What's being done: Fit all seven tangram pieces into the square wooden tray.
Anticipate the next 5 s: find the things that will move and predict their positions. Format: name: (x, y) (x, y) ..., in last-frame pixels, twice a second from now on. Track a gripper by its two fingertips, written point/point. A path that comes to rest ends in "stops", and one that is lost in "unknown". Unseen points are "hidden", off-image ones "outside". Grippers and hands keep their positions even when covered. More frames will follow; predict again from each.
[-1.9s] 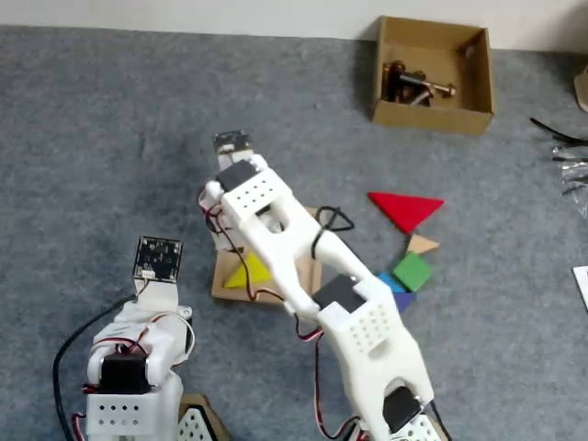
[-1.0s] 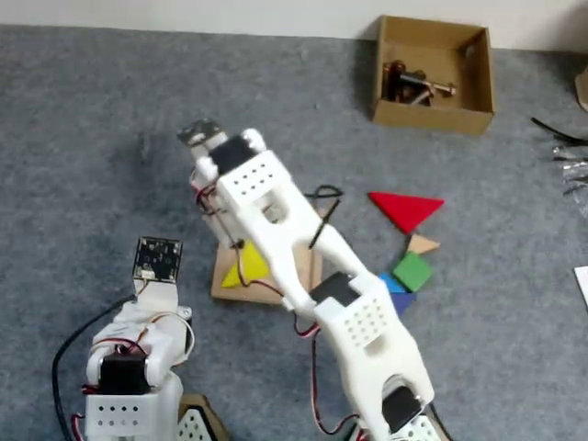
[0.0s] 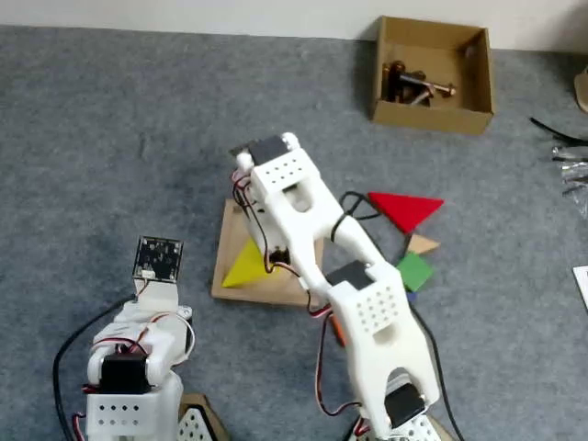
large yellow triangle: (254, 260) (249, 257) (244, 254) (239, 251) stops
right gripper: (288, 257)/(301, 248) (281, 253)/(295, 244) (274, 249)/(288, 241) (267, 245)/(282, 237) (259, 220)/(274, 211) (303, 198)/(319, 193) (347, 177)/(364, 175) (427, 202)/(444, 202) (462, 215)/(480, 217) (450, 232)/(470, 233) (429, 248)/(451, 247)

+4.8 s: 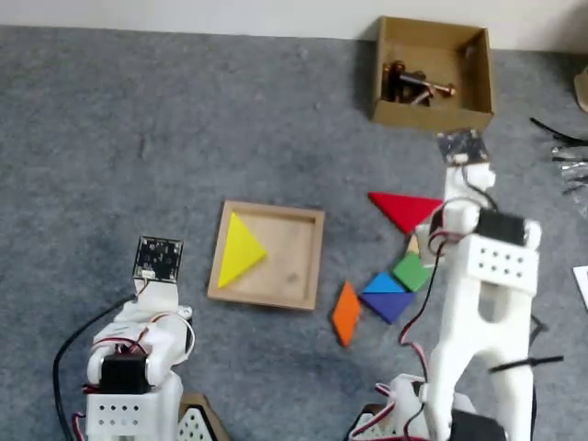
large red triangle: (406, 209) (406, 209) (406, 209) (406, 209) (406, 209) (402, 211) (393, 216) (385, 224) (378, 239) (373, 248) (372, 249)
right gripper: (434, 250)/(455, 250) (423, 245)/(445, 242) (411, 233)/(433, 224) (407, 224)/(428, 207) (406, 222)/(425, 203) (399, 221)/(416, 203) (388, 226)/(405, 208) (376, 230)/(393, 213) (365, 233)/(381, 217) (362, 241)/(378, 225) (375, 259)/(387, 239)

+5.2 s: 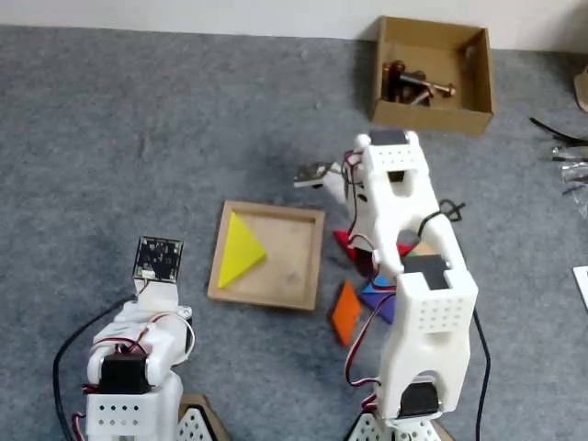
large red triangle: (371, 250) (371, 250) (371, 250) (371, 250) (371, 250) (371, 250) (371, 249) (369, 247) (364, 242) (347, 235) (315, 233)
right gripper: (379, 266)/(390, 244) (380, 241)/(392, 221) (377, 278)/(394, 256) (373, 279)/(390, 250) (371, 277)/(387, 243) (370, 275)/(385, 241) (371, 273)/(384, 242) (369, 271)/(382, 241) (364, 266)/(376, 236) (348, 260)/(358, 229) (318, 258)/(324, 225)

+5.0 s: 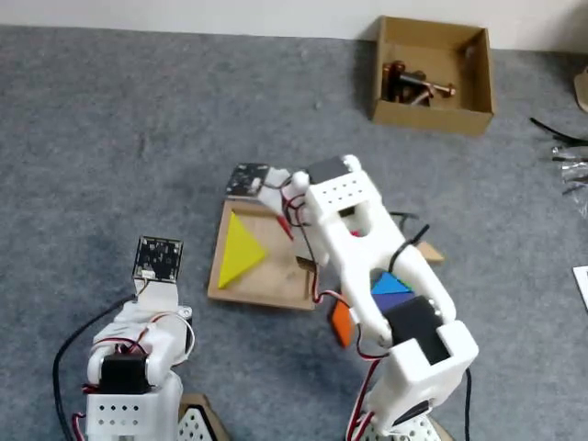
large red triangle: (315, 233) (290, 229) hidden hidden hidden hidden (273, 225) stops
right gripper: (318, 258)/(324, 225) (293, 253)/(298, 219) (283, 252)/(287, 217) (273, 251)/(277, 216) (266, 247)/(277, 212) (287, 239)/(304, 208) (315, 231)/(337, 205) (315, 233)/(336, 209) (289, 243)/(307, 220) (278, 248)/(294, 226) (269, 252)/(283, 230)

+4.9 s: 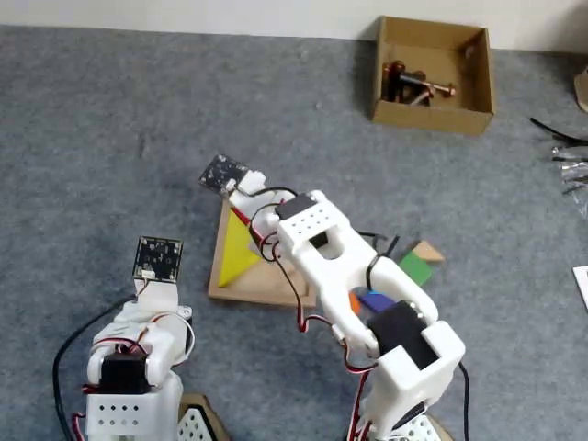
right gripper: (269, 252)/(283, 230) (269, 252)/(283, 230) (314, 243)/(330, 223) (378, 265)/(396, 248) (377, 309)/(396, 293) (368, 321)/(388, 303) (356, 327)/(376, 307) (350, 331)/(369, 309) (363, 324)/(383, 303) (374, 319)/(395, 297) (375, 318)/(397, 296)

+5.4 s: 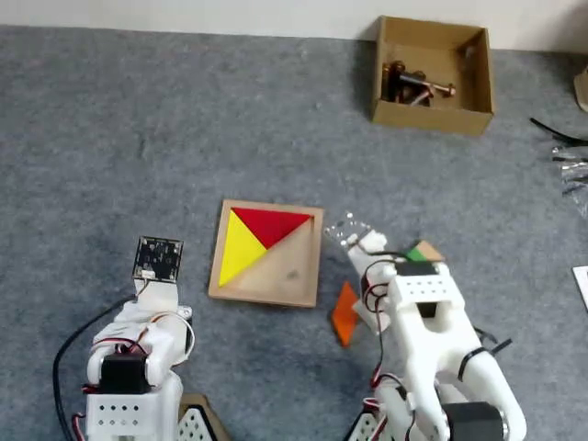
right gripper: (378, 319)/(401, 297) (378, 314)/(402, 293) (379, 308)/(403, 288) (381, 309)/(404, 288) (383, 320)/(404, 297) (384, 328)/(404, 303) (384, 329)/(403, 304) (383, 330)/(403, 305) (383, 329)/(402, 304) (384, 326)/(402, 301) (384, 322)/(402, 299)

